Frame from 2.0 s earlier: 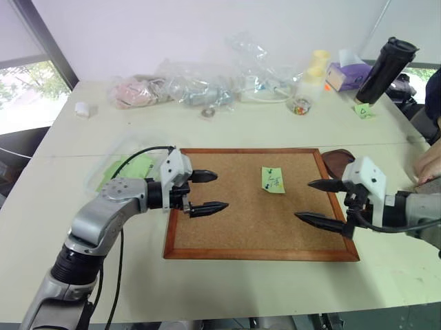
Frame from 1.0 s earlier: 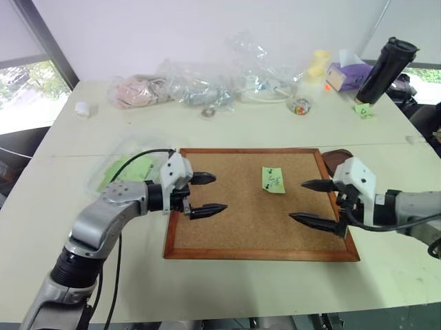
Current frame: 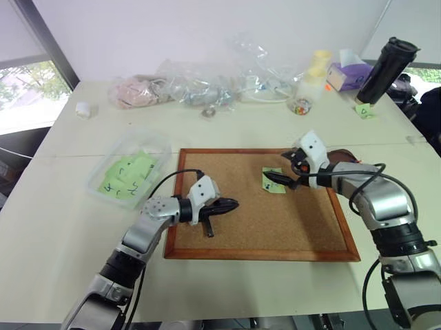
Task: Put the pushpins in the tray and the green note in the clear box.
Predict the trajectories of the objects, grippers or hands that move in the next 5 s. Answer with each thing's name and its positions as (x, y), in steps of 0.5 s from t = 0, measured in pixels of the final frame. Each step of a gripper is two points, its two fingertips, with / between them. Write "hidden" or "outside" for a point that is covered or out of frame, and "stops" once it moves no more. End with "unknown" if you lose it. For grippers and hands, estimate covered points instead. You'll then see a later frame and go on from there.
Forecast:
green pushpin: (269, 171) (269, 171) (269, 171) (276, 164) (347, 143) (347, 163) hidden hidden hidden (337, 162) (337, 162)
right gripper: (280, 155)/(263, 173) (276, 163)/(264, 174) (269, 170)/(267, 173) (276, 162)/(274, 164) (347, 140)/(345, 143) (348, 161)/(346, 164) (328, 165)/(319, 173) (308, 170)/(291, 183) (293, 181)/(277, 196) (285, 184)/(279, 190) (284, 188)/(282, 190)

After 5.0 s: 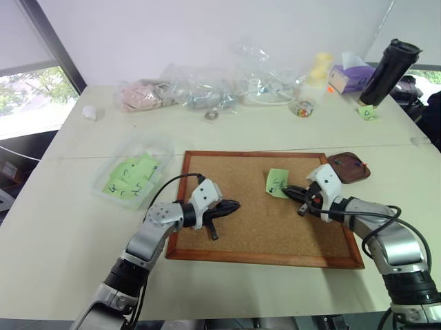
green paper note: (278, 183) (279, 182) (279, 182) (279, 182) (279, 182) (279, 182) (278, 182) (277, 183) (281, 178) (291, 177) (281, 186)
yellow pushpin: (283, 190) (339, 143) (349, 159) (343, 168) hidden (344, 170) (343, 170) (341, 170) (341, 171) hidden hidden
black pushpin: (271, 189) (273, 190) (274, 190) (274, 190) (274, 190) (273, 190) (272, 190) (271, 191) (272, 187) (279, 186) (271, 198)
right gripper: (284, 188)/(282, 190) (340, 140)/(338, 142) (350, 157)/(348, 160) (348, 161)/(337, 169) (304, 164)/(289, 174) (278, 178)/(272, 183) (275, 184)/(269, 189) (270, 188)/(268, 192) (272, 185)/(270, 188) (279, 184)/(277, 187) (271, 197)/(269, 200)

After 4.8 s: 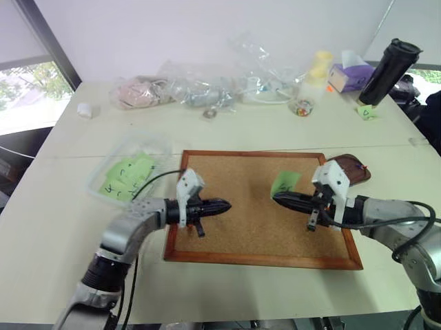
green paper note: (285, 185) (276, 188) (270, 191) (263, 196) (252, 197) (247, 191) (245, 191) (243, 192) (232, 172) (140, 145) (132, 171)
black pushpin: (274, 197) (267, 201) (262, 203) (262, 198) (301, 175) (360, 160) (353, 170) hidden hidden (351, 171) hidden
left gripper: (229, 204)/(232, 206) (249, 188)/(255, 198) (262, 186)/(267, 193) (260, 192)/(262, 194) (248, 191)/(250, 193) (243, 186)/(245, 188) (240, 186)/(243, 188) (239, 186)/(241, 188) (227, 168)/(229, 169) (137, 140)/(140, 142) (122, 157)/(145, 171)
right gripper: (274, 195)/(272, 198) (267, 199)/(265, 202) (262, 201)/(260, 204) (262, 196)/(261, 199) (301, 173)/(299, 176) (362, 158)/(360, 160) (358, 167)/(346, 172) (361, 157)/(341, 162) (294, 162)/(281, 179) (266, 170)/(257, 190) (267, 168)/(258, 191)

